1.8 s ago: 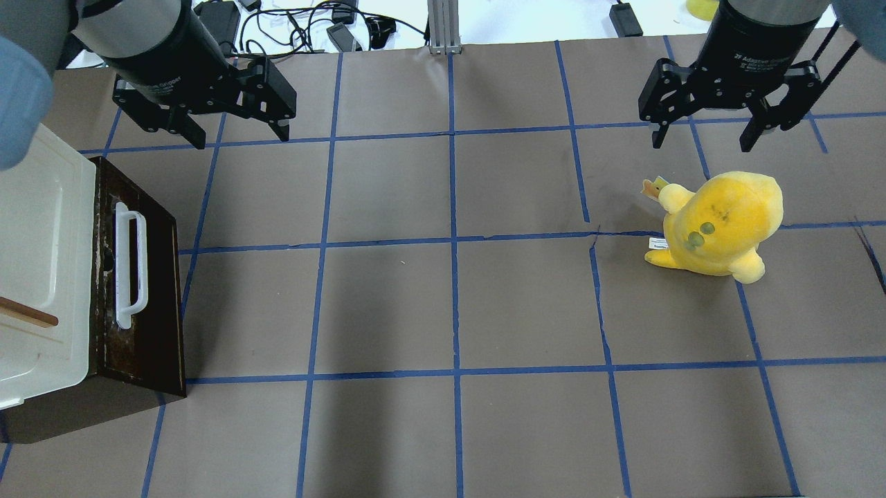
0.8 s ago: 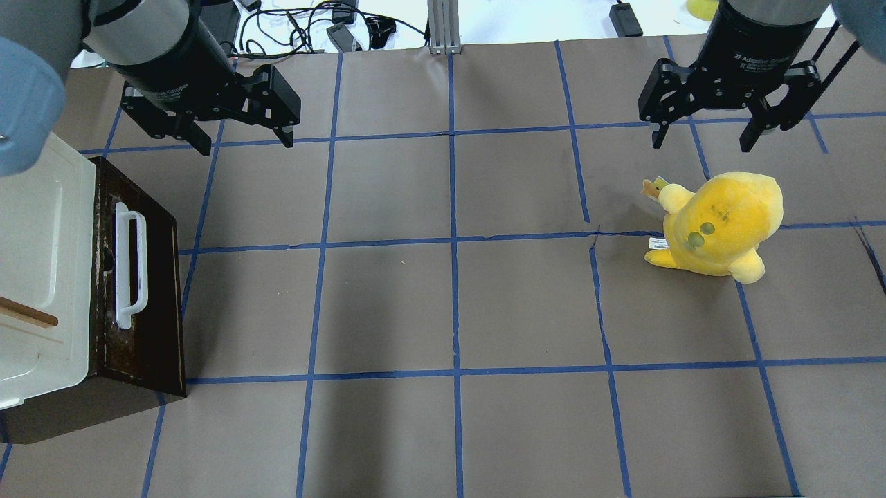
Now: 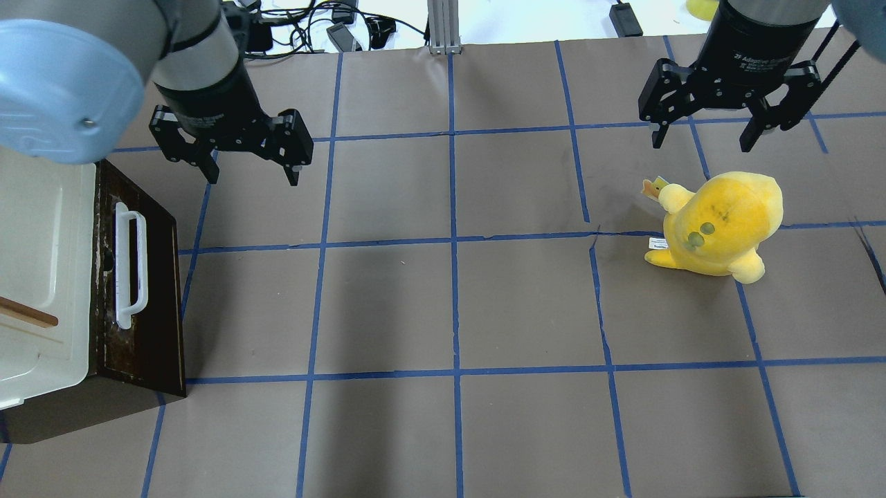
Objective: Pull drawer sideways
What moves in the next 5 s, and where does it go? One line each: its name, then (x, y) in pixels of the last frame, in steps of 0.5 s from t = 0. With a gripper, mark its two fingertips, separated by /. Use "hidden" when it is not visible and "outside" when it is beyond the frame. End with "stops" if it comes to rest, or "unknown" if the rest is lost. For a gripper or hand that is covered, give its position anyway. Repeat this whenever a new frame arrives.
robot's left gripper: (219, 178)/(292, 178) (220, 207)/(290, 216) (192, 237)/(254, 256) (148, 242)/(201, 271) (123, 238)/(169, 273) (122, 240)/(156, 271) (118, 242)/(140, 263) (121, 242)/(134, 255) (124, 244)/(136, 256) (128, 247)/(140, 258) (132, 247)/(143, 258)

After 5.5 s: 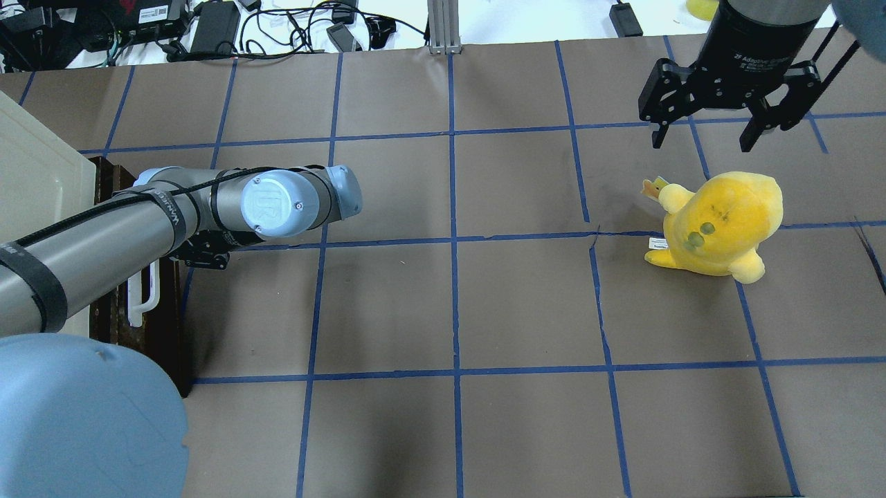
brown drawer with white handle: (122, 271) (132, 270) (138, 269) (143, 268) (147, 268) (151, 268) (154, 267) stops
robot's left gripper: (141, 245)/(152, 256) (158, 241)/(168, 252) (168, 238)/(178, 249) (180, 236)/(190, 247) (189, 235)/(199, 246) (192, 230)/(201, 242) (199, 229)/(208, 240) (205, 227)/(217, 242) (208, 221)/(251, 249) (236, 193)/(300, 211) (224, 166)/(301, 170)

